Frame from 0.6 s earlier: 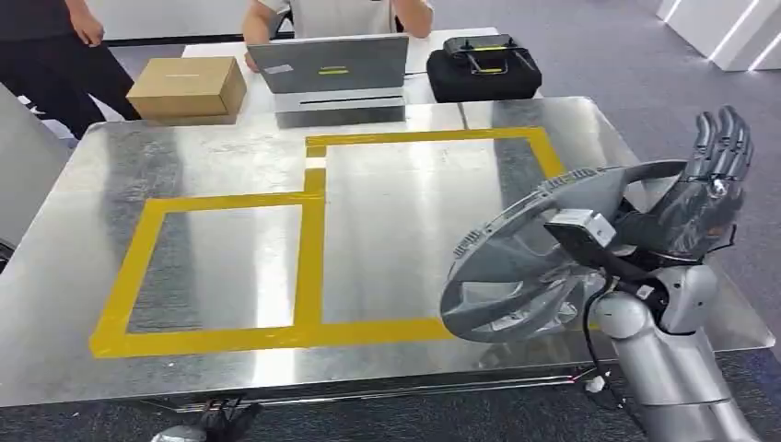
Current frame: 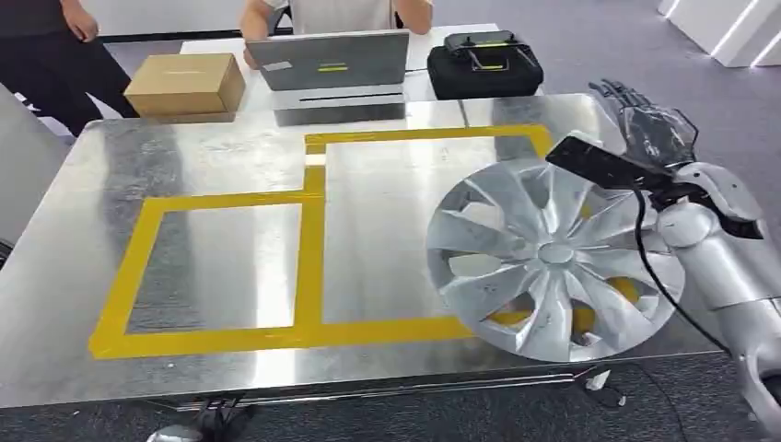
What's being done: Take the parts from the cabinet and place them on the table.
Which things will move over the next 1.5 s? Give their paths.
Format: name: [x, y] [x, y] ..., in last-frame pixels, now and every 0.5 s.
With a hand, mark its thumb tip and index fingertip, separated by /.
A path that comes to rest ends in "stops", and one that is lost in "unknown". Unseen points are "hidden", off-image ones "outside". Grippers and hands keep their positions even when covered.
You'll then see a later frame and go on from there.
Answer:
silver plastic hubcap: [555, 259] [537, 270] stops
right robot hand: [600, 160]/[591, 84] [592, 140]/[554, 83] [575, 152]/[605, 84] [565, 159]/[636, 84]

